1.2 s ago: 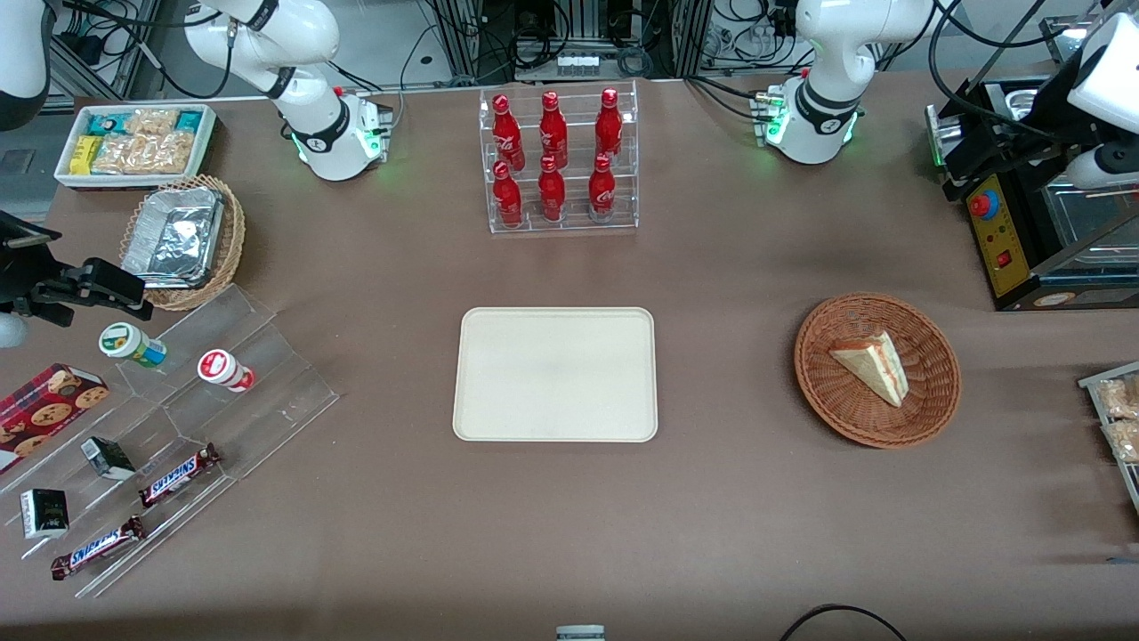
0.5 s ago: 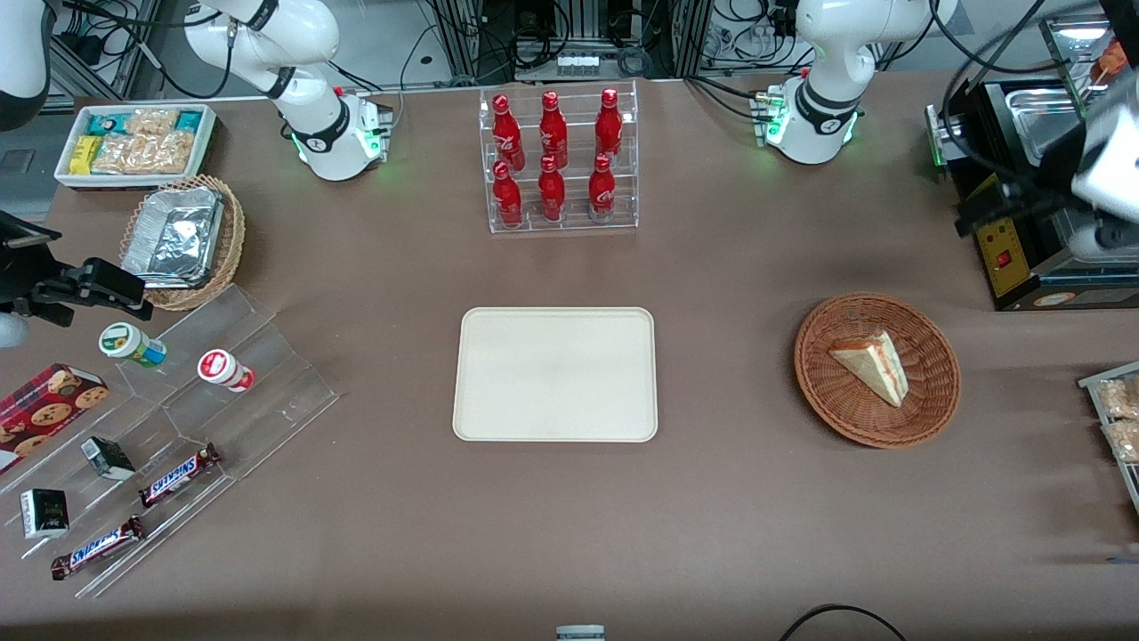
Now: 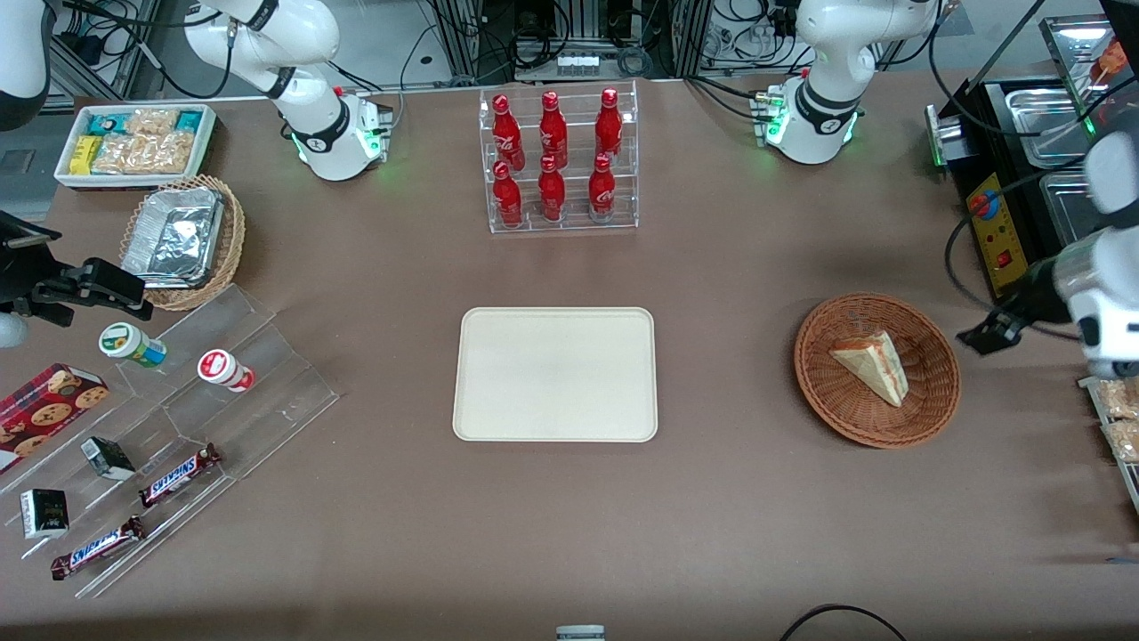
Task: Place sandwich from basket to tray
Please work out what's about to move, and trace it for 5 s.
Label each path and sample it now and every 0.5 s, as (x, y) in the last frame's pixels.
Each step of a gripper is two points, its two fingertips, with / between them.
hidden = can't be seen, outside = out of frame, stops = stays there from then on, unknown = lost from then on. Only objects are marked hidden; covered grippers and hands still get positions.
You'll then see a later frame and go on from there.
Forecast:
triangular sandwich: (874, 365) (874, 365) (874, 365) (874, 365) (870, 364) (854, 360) (838, 356) (806, 350) (709, 351) (638, 363) (612, 370)
gripper: (964, 338)/(1001, 294) (902, 381)/(920, 334) (882, 379)/(900, 335) (875, 374)/(893, 331) (869, 371)/(888, 329) (871, 360)/(879, 342) (877, 342)/(884, 331) (801, 328)/(811, 319) (698, 308)/(711, 301) (617, 332)/(625, 330) (610, 339)/(617, 337)

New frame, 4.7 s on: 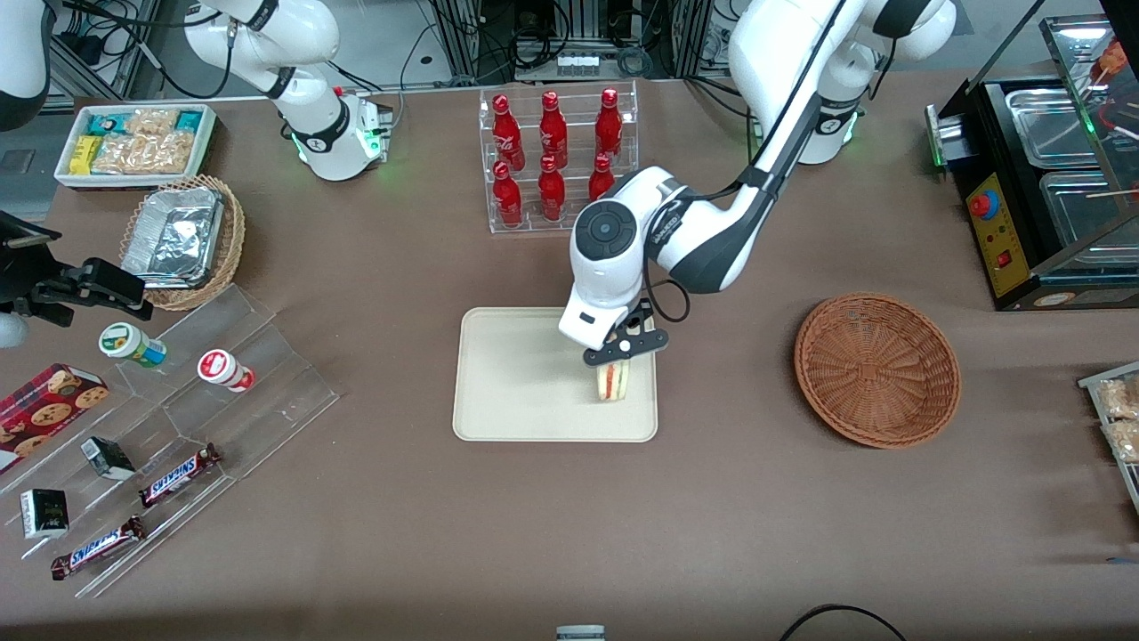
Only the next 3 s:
gripper: (608, 337)/(616, 335) (609, 344)/(616, 343) (610, 354)/(618, 352) (592, 357)/(630, 348) (641, 347)/(696, 324) (740, 329)/(797, 298) (865, 273)/(926, 249)

